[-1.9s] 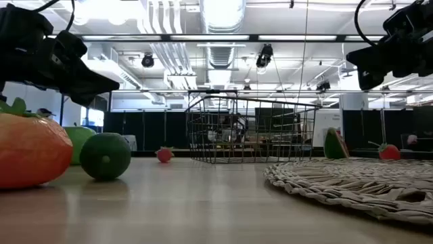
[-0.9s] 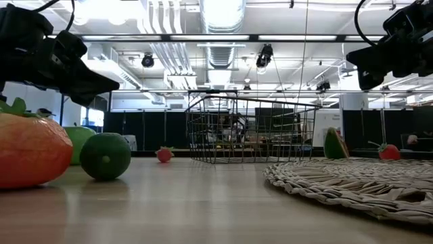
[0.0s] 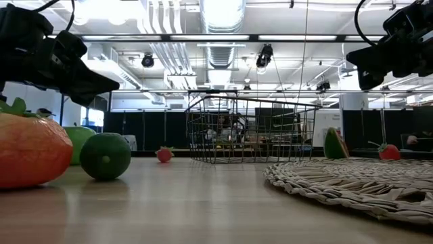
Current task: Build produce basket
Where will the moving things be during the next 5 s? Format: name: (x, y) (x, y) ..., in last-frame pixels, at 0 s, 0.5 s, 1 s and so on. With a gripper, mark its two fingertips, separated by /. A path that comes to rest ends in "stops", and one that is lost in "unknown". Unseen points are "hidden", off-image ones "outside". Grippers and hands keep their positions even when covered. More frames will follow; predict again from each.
robot's right gripper: (351, 66)/(351, 66) (351, 66)/(351, 66) (350, 61)/(350, 61) (344, 42)/(344, 42) (343, 39)/(343, 39) (343, 33)/(343, 33) (339, 41)/(339, 41) (332, 60)/(332, 60) (330, 71)/(330, 71) (329, 72)/(329, 72) (323, 80)/(323, 80)

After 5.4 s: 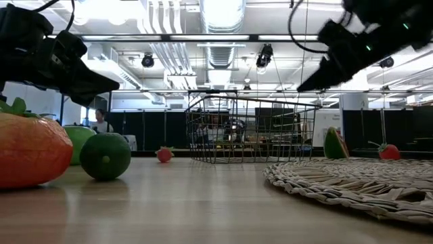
black wire basket: (252, 129) (252, 129) (250, 129) (268, 103) (311, 92) (359, 87) (365, 90) (363, 94) stops
robot's right gripper: (298, 83)/(298, 83) (282, 91)/(276, 89) (272, 122)/(270, 121) (270, 89)/(270, 89) (332, 1)/(332, 2) outside outside outside outside/(345, 9) (318, 69)/(312, 70) (345, 103)/(330, 105)

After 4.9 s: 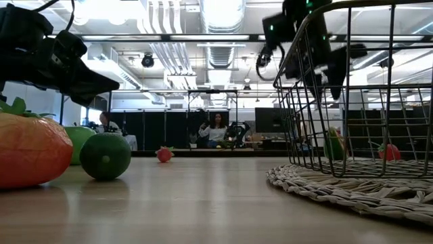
watermelon slice: (336, 144) (337, 145) (342, 144) (350, 125) (365, 85) (381, 46) (394, 57) (406, 101) (413, 130) stops
robot's right gripper: (338, 96)/(324, 98) (346, 130)/(329, 129) (352, 142)/(343, 141) (331, 119)/(328, 118) (314, 45)/(314, 48) outside (391, 73)/(390, 75) (420, 110)/(425, 110) (430, 126)/outside (424, 115)/outside (413, 54)/(419, 61)

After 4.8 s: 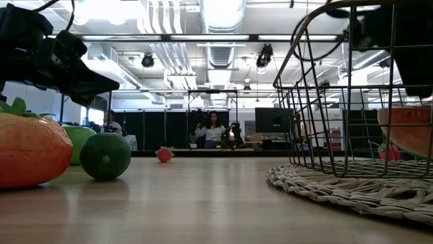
green apple: (77, 145) (77, 145) (77, 145) (77, 145) (77, 145) (77, 145) (77, 145) (77, 145) (77, 145) (89, 142) (95, 142)
robot's left gripper: (117, 93)/(117, 93) (117, 93)/(117, 93) (117, 93)/(117, 93) (117, 93)/(117, 93) (117, 93)/(117, 93) (120, 82)/(120, 82) (120, 59)/(120, 59) (89, 78)/(89, 77) (67, 118)/(75, 114) (78, 115)/(85, 113) (81, 119)/(88, 119)
robot's right gripper: (423, 87)/outside (347, 38)/(352, 43) (293, 74)/(297, 74) (228, 62)/(230, 64) (196, 55)/(198, 58) (216, 30)/(216, 33) (219, 38)/(219, 40) (223, 49)/(223, 50) (224, 51)/(224, 52) stops

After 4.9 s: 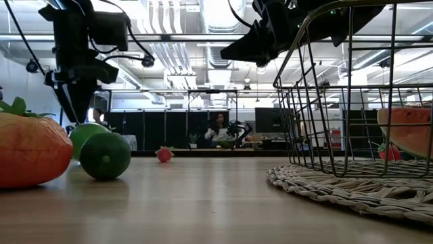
green apple: (91, 142) (110, 143) (126, 143) (126, 144) (132, 144) (123, 144) (122, 144) (124, 143) (151, 109) (186, 90) (206, 82)
robot's left gripper: (75, 118)/(82, 118) (102, 126)/(110, 125) (122, 119)/(130, 115) (129, 124)/(136, 120) (121, 114)/(127, 115) (107, 123)/(120, 120) (115, 135)/(132, 131) (117, 142)/(132, 139) (145, 106)/(148, 106) (196, 66)/(194, 86) (214, 65)/(209, 97)
robot's right gripper: (225, 53)/(225, 54) (226, 57)/(226, 58) (226, 57)/(226, 59) (227, 59)/(227, 60) (227, 59)/(227, 60) (227, 59)/(227, 60) (228, 61)/(228, 62) (228, 60)/(228, 61) (256, 40)/(255, 42) (271, 64)/(271, 67) (241, 44)/(241, 51)

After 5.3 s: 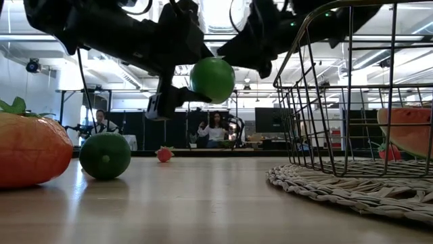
black wire basket: (364, 92) (364, 92) (364, 92) (364, 92) (364, 92) (364, 92) (362, 88) (358, 81) (356, 82) (357, 86) (357, 90)
green apple: (212, 81) (212, 79) (212, 80) (218, 94) (235, 104) (279, 77) (324, 99) (326, 121) (330, 126) (328, 129) (326, 132)
round woven placemat: (370, 186) (370, 186) (370, 186) (370, 186) (370, 186) (370, 186) (371, 187) (370, 194) (368, 198) (367, 196) (365, 195)
robot's left gripper: (215, 62)/(209, 95) (215, 60)/(209, 93) (216, 59)/(210, 92) (215, 73)/(209, 108) (204, 83)/(201, 117) (178, 113)/(188, 134) (182, 109)/(195, 126) stops
robot's right gripper: (222, 54)/(224, 60) (219, 56)/(219, 60) (219, 59)/(219, 60) (225, 76)/(225, 76) (234, 98)/(234, 98) (284, 24)/(284, 24) (319, 74)/(319, 74) (317, 97)/(317, 97) (313, 83)/(313, 83) (313, 46)/(313, 46) (312, 95)/(312, 95)

